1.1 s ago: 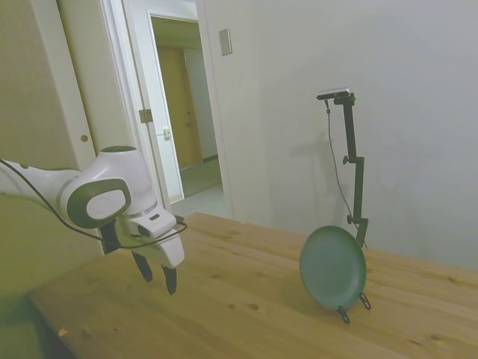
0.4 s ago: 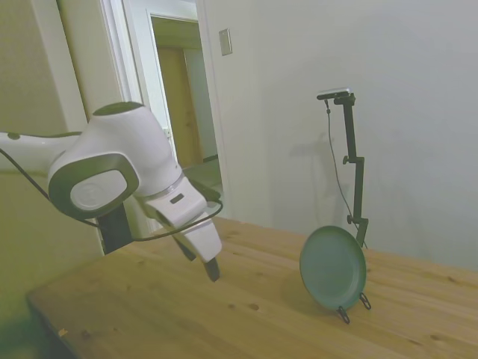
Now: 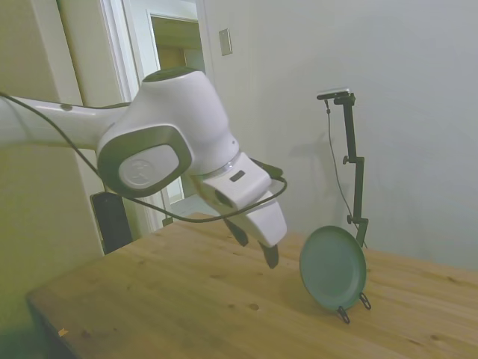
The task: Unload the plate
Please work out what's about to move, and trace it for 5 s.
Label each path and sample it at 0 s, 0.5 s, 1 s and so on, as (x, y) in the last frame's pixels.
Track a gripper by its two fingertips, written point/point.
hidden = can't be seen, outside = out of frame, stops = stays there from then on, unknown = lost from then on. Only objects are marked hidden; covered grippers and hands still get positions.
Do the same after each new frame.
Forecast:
green plate: (333, 268) (333, 268) (333, 268) (333, 268) (333, 268) (333, 268) (333, 268) (334, 268) (337, 267) (329, 243) (280, 219)
gripper: (274, 264)/(247, 243) (283, 256)/(253, 235) (323, 241)/(291, 222) (340, 243)/(308, 223) (326, 241)/(297, 224) (326, 245)/(298, 227) (321, 247)/(297, 231) (317, 246)/(304, 238) (311, 242)/(310, 241) (310, 218)/(310, 218) (247, 183)/(247, 183)

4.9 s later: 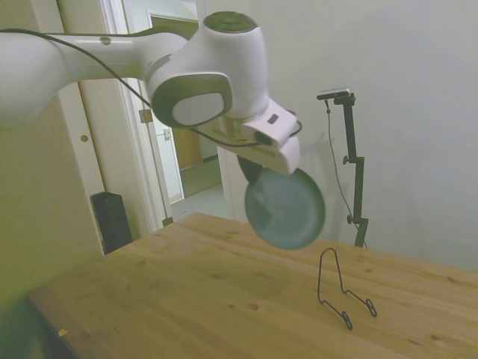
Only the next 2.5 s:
green plate: (285, 206) (260, 269) (271, 283) (272, 288) (274, 292) (275, 292)
gripper: (264, 181)/(264, 181) (233, 236)/(233, 236) (245, 261)/(245, 261) (247, 267)/(247, 267) (250, 265)/(243, 260) (232, 228)/(214, 219)

